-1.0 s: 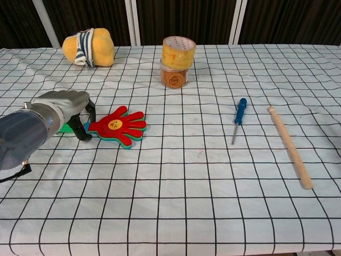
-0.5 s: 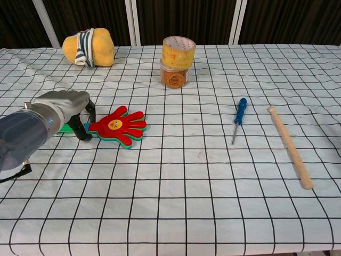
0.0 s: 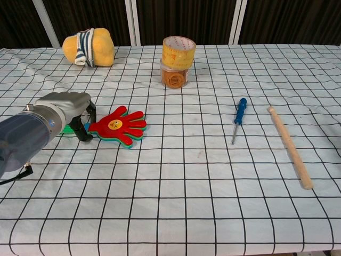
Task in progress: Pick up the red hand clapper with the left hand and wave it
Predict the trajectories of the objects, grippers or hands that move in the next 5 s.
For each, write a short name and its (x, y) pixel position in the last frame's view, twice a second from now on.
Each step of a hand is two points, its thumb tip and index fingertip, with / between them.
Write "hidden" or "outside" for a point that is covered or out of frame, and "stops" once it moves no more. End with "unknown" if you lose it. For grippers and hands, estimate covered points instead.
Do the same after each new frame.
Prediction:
red hand clapper with green handle: (100, 127) (102, 123) (113, 108) (127, 74) (116, 23) (44, 34) (57, 39) (24, 14) (88, 28) (67, 85) (39, 13)
left robot hand: (91, 138)/(93, 122) (91, 131)/(95, 117) (103, 116)/(105, 101) (119, 86)/(117, 72) (108, 30)/(103, 22) (75, 27)/(68, 20) (72, 43)/(67, 32) (90, 1)/(81, 0) (79, 41)/(77, 22) (56, 91)/(55, 77) (88, 7)/(81, 2)

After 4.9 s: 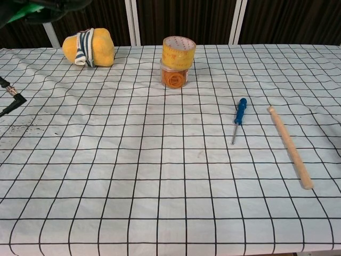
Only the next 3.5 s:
red hand clapper with green handle: (26, 12) (92, 18) (63, 96) (18, 23) (81, 17) (106, 70) (98, 105) (90, 122)
left robot hand: (90, 1)/(81, 0) (82, 31)/(80, 11) (51, 100)/(51, 86) (55, 18)/(49, 14) (83, 28)/(79, 12) (94, 79)/(95, 63) (86, 110)/(90, 96) (71, 128)/(82, 84)

